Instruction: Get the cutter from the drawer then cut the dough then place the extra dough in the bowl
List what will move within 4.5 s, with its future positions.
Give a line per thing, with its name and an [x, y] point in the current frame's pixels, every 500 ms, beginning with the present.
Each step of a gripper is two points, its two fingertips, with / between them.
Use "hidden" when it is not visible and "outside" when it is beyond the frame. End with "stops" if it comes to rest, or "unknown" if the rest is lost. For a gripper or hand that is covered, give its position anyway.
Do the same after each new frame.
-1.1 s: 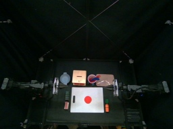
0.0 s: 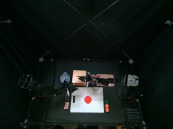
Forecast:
left gripper: [78, 88]/[78, 89] [79, 87]/[79, 88] [79, 87]/[79, 88] [78, 86]/[79, 87] [78, 85]/[80, 87] [79, 84]/[81, 86] [79, 84]/[81, 86] [80, 85]/[81, 85] [80, 86]/[81, 86] [81, 87]/[81, 88]

